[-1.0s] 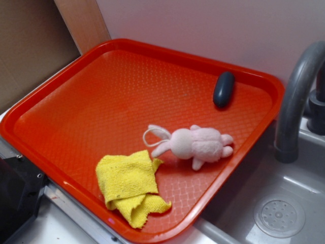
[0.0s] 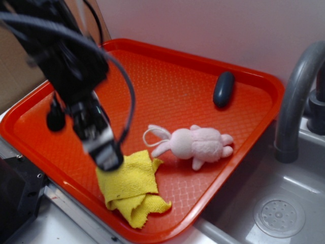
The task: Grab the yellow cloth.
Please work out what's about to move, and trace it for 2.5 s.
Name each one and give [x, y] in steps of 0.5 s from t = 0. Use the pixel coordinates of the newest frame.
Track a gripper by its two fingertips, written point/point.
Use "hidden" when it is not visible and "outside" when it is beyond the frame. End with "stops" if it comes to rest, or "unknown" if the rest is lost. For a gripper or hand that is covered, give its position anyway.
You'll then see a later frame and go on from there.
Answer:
yellow cloth: [131, 186] [131, 186] [131, 186] [134, 185] [124, 174] [100, 137]
black robot gripper: [112, 167]/[103, 125] [105, 208]/[109, 160] [109, 219]/[115, 170] [131, 216]/[133, 178] [118, 194]/[120, 176] [92, 150]/[95, 140]

